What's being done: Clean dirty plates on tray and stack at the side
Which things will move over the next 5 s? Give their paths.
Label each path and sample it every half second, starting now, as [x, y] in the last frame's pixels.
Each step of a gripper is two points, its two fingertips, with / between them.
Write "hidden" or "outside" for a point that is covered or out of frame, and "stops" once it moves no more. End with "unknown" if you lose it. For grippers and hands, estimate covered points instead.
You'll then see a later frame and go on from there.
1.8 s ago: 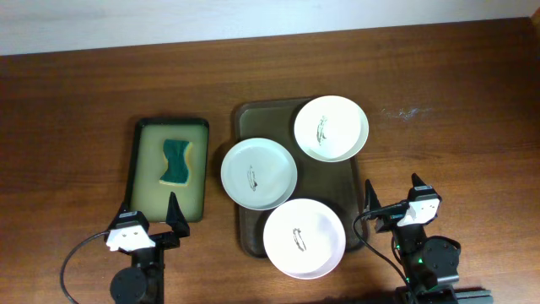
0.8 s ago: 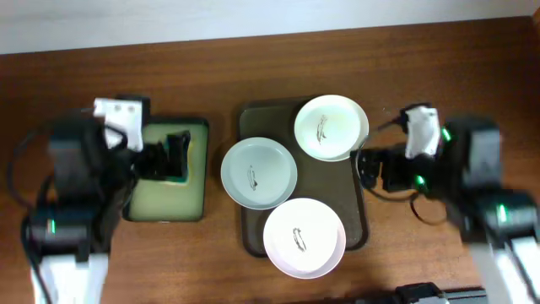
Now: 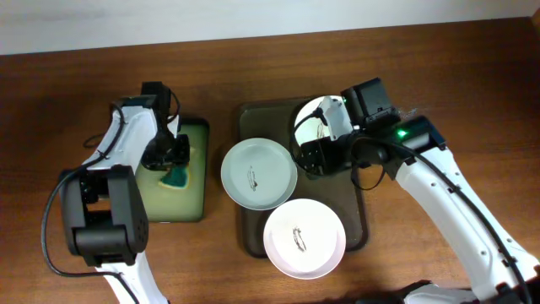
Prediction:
green and yellow sponge: [175, 168] [188, 157] [213, 150] [273, 159] [267, 155] [276, 157] [262, 154] [222, 144] [184, 139] [179, 161] [176, 170]
pale blue plate: [259, 173] [258, 166] [261, 161] [280, 161] [282, 158] [285, 159] [281, 157] [282, 159] [280, 160] [277, 153] [279, 141]
cream white plate: [331, 128] [331, 128] [334, 127] [343, 121] [348, 119] [357, 117] stops
robot's left gripper: [172, 169]/[184, 167] [181, 157]/[181, 157] [209, 135]/[209, 135] [292, 153]/[292, 153] [274, 146]/[274, 146] [311, 167]/[311, 167] [263, 145]/[263, 145] [296, 158]/[296, 158] [169, 141]/[170, 141] [140, 144]/[183, 130] [140, 144]/[183, 130]
robot's right gripper: [297, 163]/[329, 154] [288, 170]/[305, 171] [306, 168]/[306, 168] [318, 166]/[318, 166] [317, 165]/[318, 165] [325, 165]/[325, 165] [314, 165]/[314, 165] [318, 165]/[318, 165] [316, 165]/[316, 165] [314, 130]/[314, 130] [300, 129]/[300, 129]

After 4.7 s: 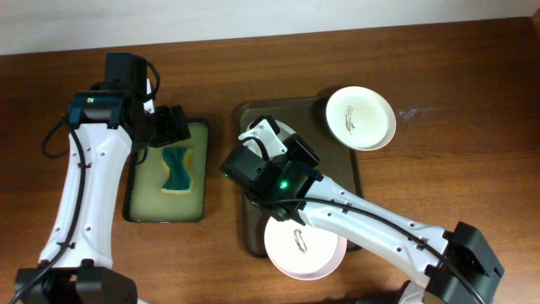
green and yellow sponge: [176, 170] [176, 170] [176, 170] [176, 170] [176, 170] [176, 170] [177, 171] [178, 175] [180, 184] [203, 182] [286, 156]
pale blue plate: [275, 150] [289, 136] [418, 144] [444, 152] [428, 156] stops
cream white plate: [360, 118] [360, 118] [360, 118] [360, 118] [361, 118] [332, 133] [293, 158] stops
robot's left gripper: [140, 144]/[183, 130] [140, 144]/[183, 130] [141, 144]/[184, 130] [141, 144]/[184, 130] [141, 144]/[184, 130] [141, 144]/[184, 130] [147, 154]/[185, 142] [171, 183]/[187, 178] [172, 179]/[193, 174] [183, 164]/[183, 164] [300, 155]/[300, 155]
robot's right gripper: [299, 139]/[299, 139] [303, 125]/[303, 125] [405, 127]/[405, 127] [450, 156]/[466, 171] [389, 115]/[405, 116] [367, 110]/[368, 110] [325, 146]/[340, 143] [327, 143]/[345, 140] [349, 147]/[368, 148] [342, 150]/[357, 150] [322, 159]/[323, 159]

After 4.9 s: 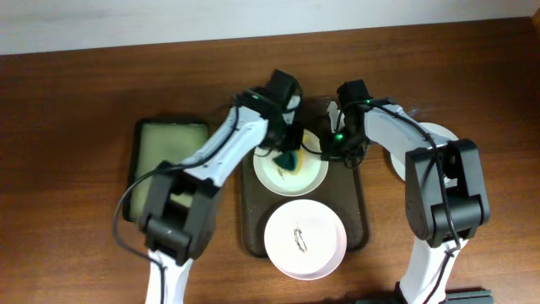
green and yellow sponge: [289, 155] [270, 158] [287, 164] [304, 171] [240, 147] [198, 155] [163, 172] stops
cream white plate: [291, 161] [290, 160] [291, 160] [292, 160] [288, 158] [292, 142] [297, 123] [304, 131] [310, 129] [395, 149] [429, 156]
pale pink plate: [305, 239] [305, 239] [305, 239] [305, 239] [305, 239] [305, 239] [305, 239] [305, 239] [305, 239] [305, 239] [305, 211]
robot's left gripper: [293, 142]/[293, 142] [271, 150]/[271, 150] [292, 156]/[292, 156] [315, 163]/[315, 163] [255, 142]/[255, 142] [152, 169]/[171, 162] [122, 146]/[165, 126] stops
robot's right gripper: [322, 159]/[323, 159] [323, 160]/[323, 160] [324, 160]/[325, 160] [325, 160]/[325, 160] [321, 160]/[321, 160] [342, 141]/[342, 141] [331, 126]/[331, 126] [341, 134]/[341, 134] [347, 135]/[347, 135] [469, 168]/[470, 170] [347, 211]/[366, 210]

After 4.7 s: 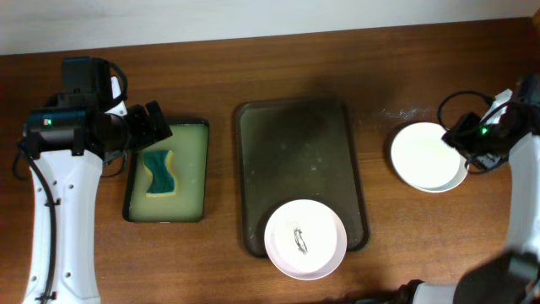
green and yellow sponge: [160, 173] [160, 173] [160, 173] [163, 178] [169, 182] [173, 176] [173, 176] [172, 176] [242, 170] [296, 172] [301, 173]
pale pink plate: [305, 239] [305, 193] [301, 171] [296, 179] [296, 179] [296, 179] [296, 179] [296, 179] [293, 180] [294, 176] [297, 169]
robot's left gripper: [123, 146]/[166, 125] [123, 146]/[166, 125] [125, 145]/[168, 125] [154, 182]/[172, 175] [163, 174]/[173, 170] [185, 140]/[185, 140] [170, 174]/[180, 172] [179, 183]/[180, 183] [272, 140]/[272, 140] [276, 176]/[276, 176] [311, 178]/[311, 178]
robot's right gripper: [443, 138]/[458, 150] [337, 238]/[348, 239] [335, 182]/[336, 183] [336, 158]/[348, 158] [337, 160]/[348, 160] [352, 160]/[361, 161] [351, 160]/[360, 161] [351, 160]/[361, 161] [318, 176]/[327, 176] [323, 174]/[323, 174] [331, 170]/[331, 170]

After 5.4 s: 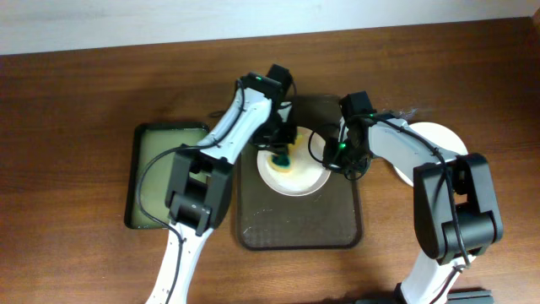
green and yellow sponge: [284, 154] [267, 150] [189, 173] [176, 181] stops
pale pink plate: [294, 161] [299, 162] [298, 162] [305, 157] [315, 148] [308, 146] [413, 125] [429, 156] stops
robot's left gripper: [285, 153]/[285, 153] [270, 149]/[270, 149] [158, 141]/[158, 141] [153, 168]/[193, 157] [158, 158]/[197, 148] [157, 158]/[197, 148] [158, 158]/[197, 147] [158, 158]/[197, 147] [158, 158]/[197, 147] [157, 157]/[197, 147] [130, 180]/[177, 179]
robot's right gripper: [328, 169]/[328, 169] [332, 168]/[332, 168] [331, 168]/[332, 169] [350, 145]/[351, 145] [336, 141]/[336, 141] [331, 141]/[331, 141] [450, 142]/[450, 142] [435, 137]/[453, 147] [361, 180]/[405, 155] [349, 195]/[388, 174] [349, 195]/[389, 174]

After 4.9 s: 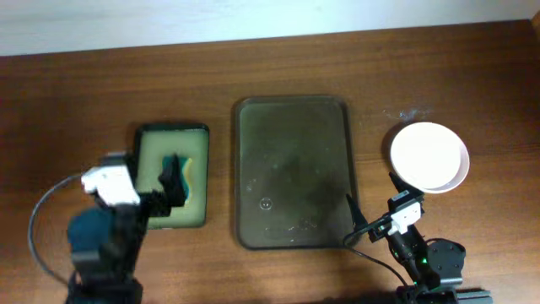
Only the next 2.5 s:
robot's left gripper: [126, 163]/[174, 159] [136, 200]/[180, 196] stops

